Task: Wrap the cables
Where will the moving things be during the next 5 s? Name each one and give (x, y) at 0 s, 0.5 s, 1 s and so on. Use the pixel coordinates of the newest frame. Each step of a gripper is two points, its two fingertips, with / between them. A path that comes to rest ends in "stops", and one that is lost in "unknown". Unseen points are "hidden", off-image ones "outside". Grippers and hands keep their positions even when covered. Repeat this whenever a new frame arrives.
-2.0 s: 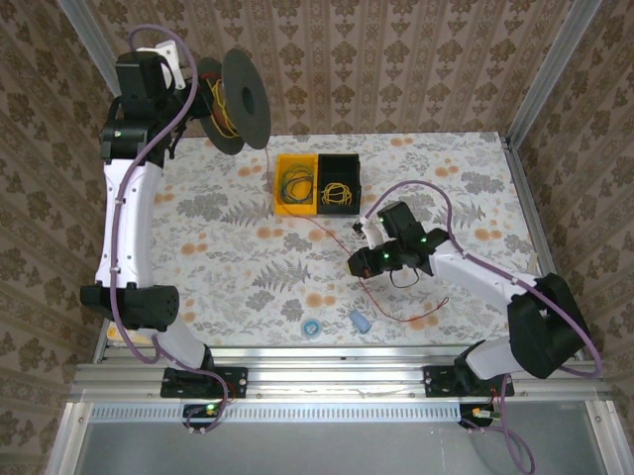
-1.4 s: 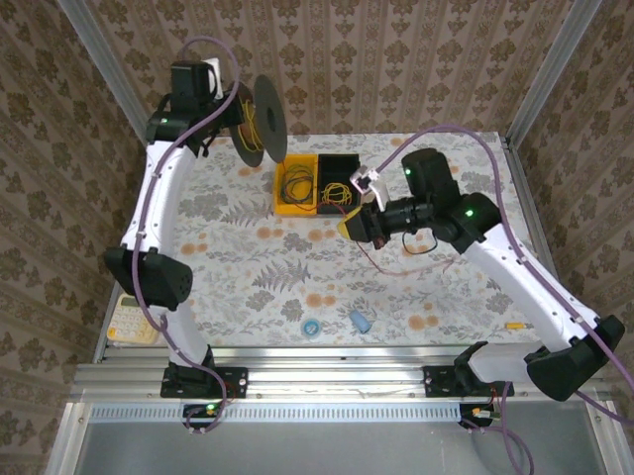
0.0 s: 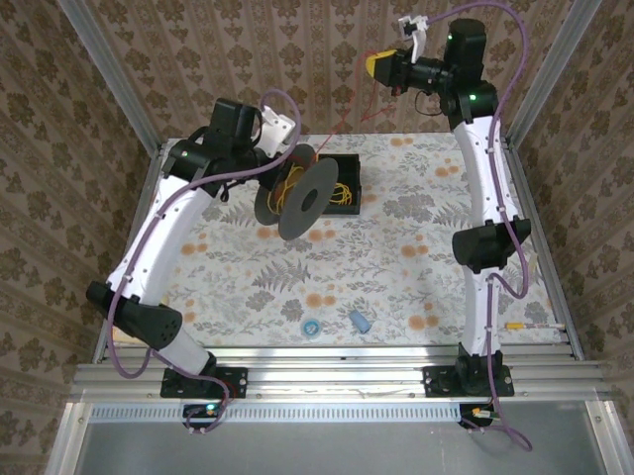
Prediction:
grey cable spool: (296, 191) (308, 170) (298, 118) (291, 86) (286, 82) (279, 79) (287, 80) (307, 93) (320, 107) (330, 119) (330, 113)
red cable: (345, 115) (342, 136) (325, 143) (310, 150) (292, 124) (273, 71) (281, 69) (305, 86) (317, 93) (324, 101) (323, 101)
robot's left gripper: (287, 166)/(289, 167) (300, 150)/(302, 152) (270, 95)/(273, 96) (258, 63)/(261, 63) (257, 68)/(260, 68) (254, 63)/(257, 64) (256, 60)/(259, 60) (272, 76)/(276, 77) (289, 96)/(292, 97) (297, 105)/(300, 106) (295, 101)/(298, 103)
robot's right gripper: (368, 61)/(369, 61) (366, 107)/(367, 107) (351, 156)/(351, 156) (323, 171)/(324, 171) (303, 187)/(305, 183) (296, 188)/(300, 180) (338, 196)/(354, 182) (332, 182)/(355, 161) (334, 169)/(358, 149) (335, 151)/(359, 131) (339, 136)/(340, 135)

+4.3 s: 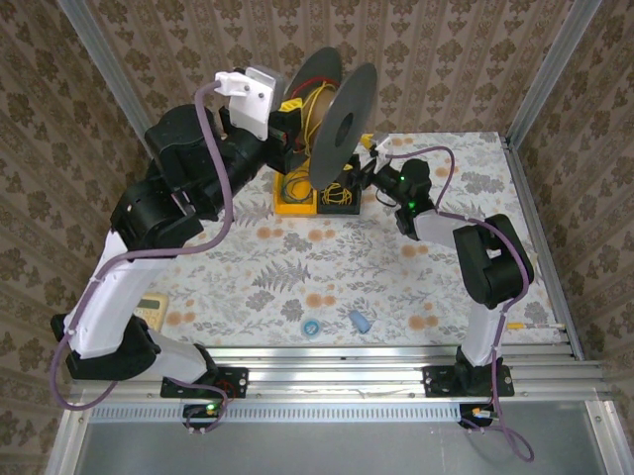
grey cable spool: (327, 117) (335, 122) (326, 99) (323, 78) (320, 92) (323, 128) (327, 158) (326, 165) (323, 163) (327, 152) (336, 152)
red cable: (322, 99) (327, 104) (316, 108) (307, 146) (318, 160) (327, 166) (337, 158) (338, 162) (328, 185) (327, 173) (340, 173)
robot's left gripper: (294, 101)/(297, 103) (300, 106)/(303, 108) (290, 87)/(294, 89) (289, 63)/(292, 64) (291, 76)/(294, 77) (305, 106)/(307, 107) (316, 128)/(318, 130) (324, 142)/(326, 144) (318, 136)/(321, 137) (321, 126)/(323, 128) (326, 125)/(328, 127)
robot's right gripper: (335, 159)/(359, 139) (339, 136)/(349, 127) (320, 161)/(321, 161) (288, 224)/(288, 224) (313, 228)/(313, 227) (327, 192)/(327, 191) (356, 128)/(357, 128) (364, 102)/(366, 97) (364, 135)/(371, 121) (385, 174)/(402, 163) (378, 165)/(387, 165)

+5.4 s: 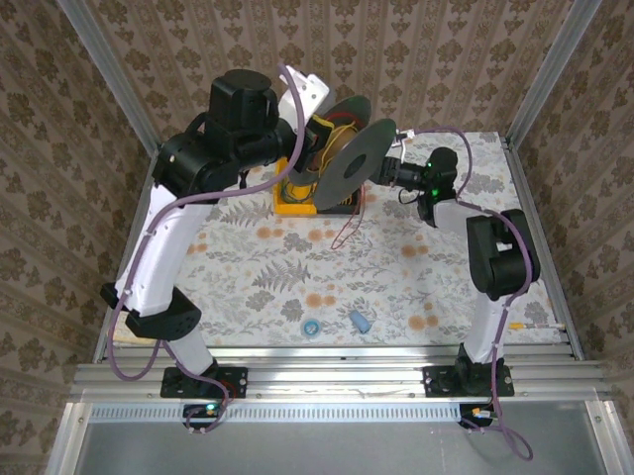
grey cable spool: (344, 152) (342, 151) (340, 152) (342, 153) (344, 154) (345, 155) (350, 117) (353, 109) (346, 136) (341, 160) (341, 175)
red cable: (350, 173) (348, 172) (348, 171) (348, 173) (349, 174) (350, 174) (353, 156) (352, 161) (349, 168) (352, 164) (359, 158)
robot's left gripper: (327, 125)/(329, 127) (325, 122)/(327, 125) (324, 125)/(326, 127) (327, 127)/(329, 129) (327, 127)/(329, 129) (328, 127)/(330, 129) (322, 89)/(325, 90) (335, 87)/(337, 88) (332, 110)/(334, 110) (322, 140)/(324, 141) (327, 162)/(329, 164)
robot's right gripper: (356, 164)/(357, 163) (357, 177)/(357, 175) (381, 166)/(389, 159) (368, 179)/(374, 176) (355, 182)/(359, 178) (354, 178)/(354, 178) (338, 236)/(339, 235) (357, 248)/(358, 247) (355, 220)/(356, 219) (395, 139)/(396, 139) (406, 93)/(406, 93)

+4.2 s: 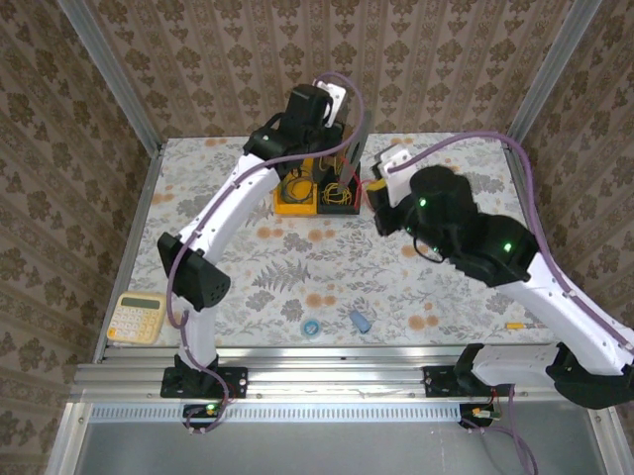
grey cable spool: (342, 150) (341, 166) (340, 181) (340, 196) (347, 179) (355, 162) (355, 143) (344, 137) (333, 140) (329, 141) (330, 145)
red cable: (349, 168) (355, 162) (361, 155) (368, 148) (365, 147) (362, 145) (357, 139) (349, 140) (333, 143) (324, 142) (322, 144)
robot's left gripper: (329, 125)/(332, 126) (321, 146)/(323, 147) (329, 166)/(330, 168) (335, 173)/(337, 175) (328, 164)/(330, 166) (334, 135)/(336, 137) (327, 117)/(328, 117) (314, 114)/(316, 115) (305, 116)/(307, 116) stops
robot's right gripper: (372, 186)/(373, 185) (408, 119)/(410, 119) (400, 82)/(401, 81) (427, 67)/(428, 67) (421, 133)/(422, 133) (405, 165)/(406, 165) (411, 173)/(412, 173) (406, 185)/(407, 185) (368, 199)/(369, 198) (342, 198)/(343, 197) (333, 199)/(334, 198)

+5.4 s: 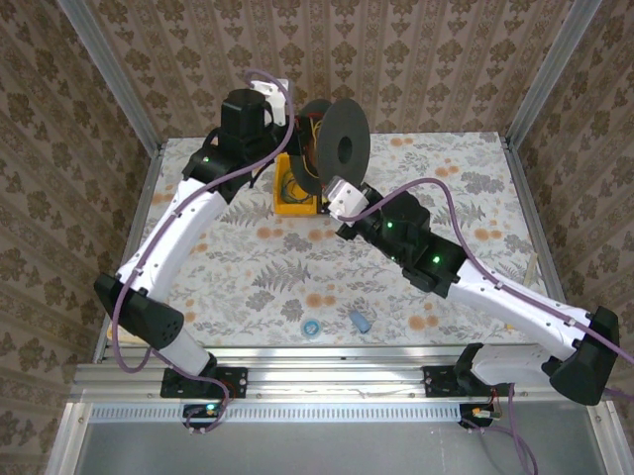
grey cable spool: (331, 147) (340, 160) (345, 159) (345, 155) (348, 155) (351, 155) (355, 164) (359, 172) (362, 177) (357, 179) (349, 184)
red cable: (322, 146) (327, 156) (333, 154) (334, 152) (336, 154) (337, 156) (344, 158) (352, 160) (357, 162) (352, 163) (345, 168)
robot's left gripper: (307, 122)/(309, 123) (321, 132)/(323, 132) (328, 131)/(330, 132) (330, 129)/(332, 130) (334, 131)/(336, 132) (337, 131)/(339, 132) (338, 128)/(340, 128) (355, 154)/(357, 155) (352, 149)/(354, 150) (346, 153)/(348, 155) (340, 159)/(342, 161)
robot's right gripper: (325, 191)/(326, 190) (311, 182)/(312, 181) (317, 165)/(317, 164) (331, 156)/(332, 155) (338, 152)/(338, 151) (342, 149)/(345, 144) (344, 147)/(351, 137) (387, 116)/(389, 115) (393, 114)/(394, 113) (399, 133)/(400, 133) (391, 147)/(391, 146)

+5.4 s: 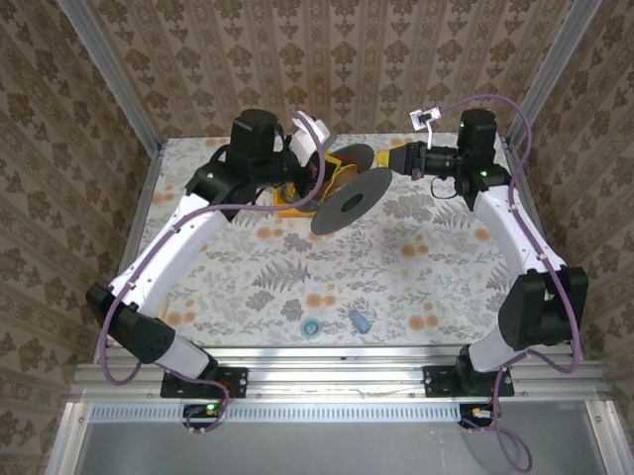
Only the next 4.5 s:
grey cable spool: (344, 188) (342, 188) (338, 190) (346, 192) (350, 190) (348, 186) (353, 187) (352, 194) (348, 208) (334, 232)
red cable: (341, 172) (339, 172) (335, 173) (343, 175) (347, 172) (345, 167) (350, 170) (350, 181) (347, 202) (334, 231)
robot's left gripper: (337, 162)/(339, 164) (338, 161)/(339, 163) (335, 162)/(336, 164) (334, 153)/(336, 155) (343, 164)/(344, 166) (333, 153)/(334, 155) (342, 152)/(343, 154) (335, 144)/(341, 155) (257, 119)/(290, 140) (248, 145)/(282, 164)
robot's right gripper: (379, 156)/(380, 156) (371, 161)/(371, 162) (361, 167)/(361, 168) (373, 140)/(376, 140) (390, 112)/(399, 108) (400, 193)/(403, 170) (391, 201)/(392, 183) (385, 202)/(385, 200) (374, 207)/(374, 207) (354, 221)/(354, 222)

